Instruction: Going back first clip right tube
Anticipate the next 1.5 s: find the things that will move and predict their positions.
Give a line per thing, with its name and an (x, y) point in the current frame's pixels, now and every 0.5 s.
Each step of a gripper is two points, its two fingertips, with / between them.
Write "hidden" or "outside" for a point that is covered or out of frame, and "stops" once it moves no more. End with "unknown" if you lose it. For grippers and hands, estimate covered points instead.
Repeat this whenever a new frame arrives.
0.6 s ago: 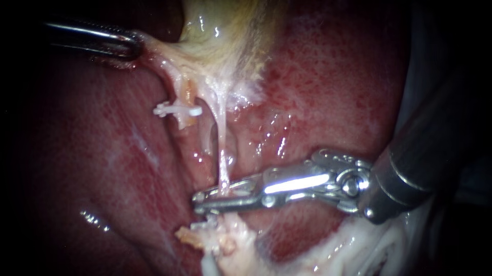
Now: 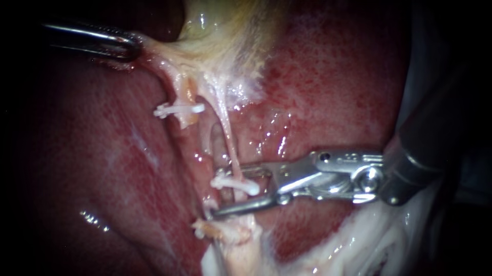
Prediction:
yellow-green gallbladder: (220, 43) (220, 43) (228, 45) (234, 48)
left gripper: (141, 44)/(137, 57) (141, 44)/(138, 57) (159, 60)/(154, 72) (172, 72)/(168, 84)
right gripper: (218, 172)/(210, 215) (280, 143)/(281, 194) (296, 137)/(298, 187) (309, 131)/(311, 181)

